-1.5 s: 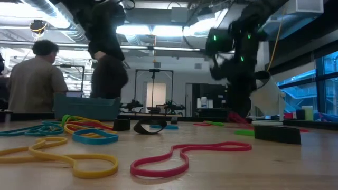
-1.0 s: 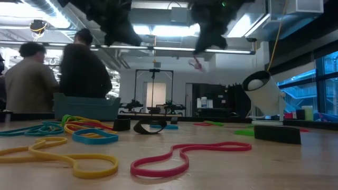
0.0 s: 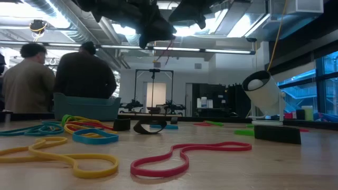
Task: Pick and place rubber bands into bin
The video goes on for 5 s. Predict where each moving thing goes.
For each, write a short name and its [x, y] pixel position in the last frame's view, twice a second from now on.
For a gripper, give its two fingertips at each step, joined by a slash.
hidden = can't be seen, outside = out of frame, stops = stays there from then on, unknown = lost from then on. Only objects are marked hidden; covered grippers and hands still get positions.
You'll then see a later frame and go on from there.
thin red rubber band: [165, 52] [138, 70] [110, 88] [88, 102] hidden hidden hidden hidden hidden hidden hidden
robot's left gripper: [176, 37]/[177, 34] [154, 48]/[154, 48] [105, 78]/[105, 78] [93, 109]/[94, 109] [92, 105]/[98, 104] [104, 72]/[109, 70] [115, 60]/[115, 60] [104, 62]/[104, 62] [94, 56]/[94, 56] [98, 63]/[98, 63] [115, 88]/[116, 85]
robot's right gripper: [170, 20]/[170, 20] [175, 27]/[177, 31] [176, 35]/[180, 42] [177, 38]/[182, 45] [185, 46]/[188, 51] [217, 76]/[217, 76] [224, 78]/[224, 78] [210, 55]/[210, 55] [176, 79]/[176, 79] [188, 104]/[189, 104] [230, 103]/[231, 103]

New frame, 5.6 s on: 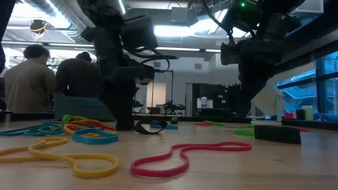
wide black rubber band: [124, 125] [121, 89] [106, 77] [88, 84] [87, 94] hidden hidden hidden hidden hidden hidden
robot's left gripper: [124, 129]/[127, 128] [126, 96]/[126, 96] [110, 67]/[110, 67] [91, 90]/[91, 90] [89, 92]/[89, 92] [85, 106]/[86, 106] [84, 108]/[87, 108] [95, 80]/[98, 79] [106, 53]/[106, 53] [87, 70]/[87, 70] [57, 93]/[57, 93]
robot's right gripper: [240, 107]/[240, 108] [238, 106]/[238, 107] [209, 91]/[210, 92] [207, 89]/[208, 91] [207, 89]/[208, 91] [207, 89]/[208, 91] [207, 89]/[208, 91] [207, 89]/[208, 91] [207, 89]/[208, 91] [206, 89]/[208, 90] [218, 90]/[219, 90]

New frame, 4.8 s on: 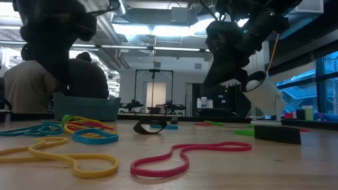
thin green rubber band: [258, 127] [258, 127] [258, 127] [259, 123] [210, 55] [195, 17] [190, 18] [175, 32] [121, 71] [103, 94] [107, 102]
robot's left gripper: [65, 86]/[65, 86] [52, 107]/[52, 107] [65, 107]/[65, 107] [94, 95]/[94, 94] [166, 33]/[171, 21] [187, 14]/[193, 1] [194, 16]/[197, 8] [189, 28]/[189, 28] [124, 70]/[124, 70] [102, 93]/[102, 93] [106, 101]/[109, 101]
robot's right gripper: [204, 86]/[206, 87] [245, 104]/[245, 104] [256, 126]/[261, 127] [258, 124]/[258, 124] [207, 46]/[207, 46] [198, 13]/[198, 13] [202, 8]/[202, 8] [207, 24]/[207, 28] [210, 55]/[212, 62] [202, 60]/[207, 65] [200, 59]/[206, 65]

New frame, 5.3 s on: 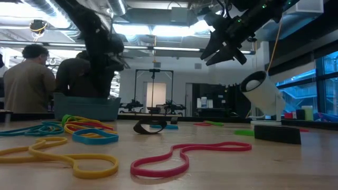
yellow rubber band: [90, 122] [90, 122] [90, 122] [90, 122] [93, 119] [101, 102] [116, 57] [102, 79] [92, 97] hidden hidden
wide green rubber band: [71, 121] [71, 121] [71, 121] [71, 121] [71, 121] [76, 120] [84, 120] [81, 122] stops
robot's left gripper: [105, 95]/[109, 95] [122, 71]/[122, 71] [115, 87]/[115, 87] [104, 116]/[110, 115] [102, 129]/[107, 130] [120, 95]/[120, 95] [124, 37]/[124, 37] [105, 59]/[105, 59] [94, 94]/[94, 94] [90, 111]/[92, 111] [96, 87]/[100, 87]
robot's right gripper: [201, 60]/[206, 65] [207, 61]/[210, 68] [234, 75]/[234, 81] [251, 76]/[250, 84] [248, 73]/[247, 81] [244, 70]/[244, 79] [231, 65]/[232, 73] [217, 60]/[221, 68] [211, 57]/[216, 66] stops

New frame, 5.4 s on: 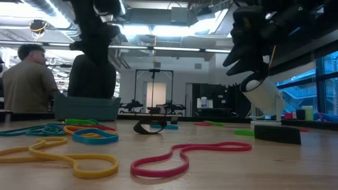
long red rubber band: hidden hidden hidden hidden hidden hidden [38, 74] [84, 81] [89, 99] hidden hidden
robot's left gripper: [101, 68]/[106, 66] [90, 57]/[97, 54] outside/[13, 68] outside outside outside [64, 41]/[64, 41] [89, 60]/[89, 60] [89, 99]/[89, 99] [91, 105]/[94, 105] [105, 78]/[110, 76]
robot's right gripper: [223, 67]/[227, 75] [236, 70]/[235, 74] [246, 79]/[245, 83] [246, 80]/[246, 83] [242, 76]/[241, 80] [237, 72]/[237, 76] [226, 68]/[226, 71] [220, 69]/[222, 72] [218, 71]/[221, 74] [219, 71]/[221, 74] [239, 82]/[241, 85]

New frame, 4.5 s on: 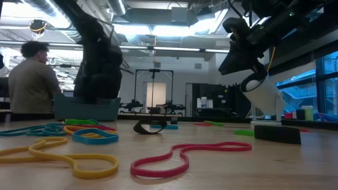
thin red rubber band: [293, 130] [293, 130] [293, 130] [291, 130] [279, 130] [261, 129] [244, 120] [170, 71] [146, 31] [147, 32] [147, 34]
robot's left gripper: [91, 105]/[94, 105] [105, 78]/[110, 76] [111, 71]/[111, 71] [99, 74]/[99, 74] [75, 73]/[75, 73] [71, 59]/[71, 59] [80, 58]/[80, 58] [104, 39]/[105, 30] [125, 19]/[128, 5] [143, 27]/[145, 17] [147, 25]/[147, 25]
robot's right gripper: [219, 71]/[221, 74] [239, 82]/[241, 85] [282, 104]/[282, 105] [291, 131]/[287, 130] [263, 127]/[262, 126] [257, 132]/[257, 131] [237, 123]/[237, 123] [178, 54]/[178, 54] [150, 8]/[150, 8] [148, 9]/[148, 9] [149, 11]/[149, 11]

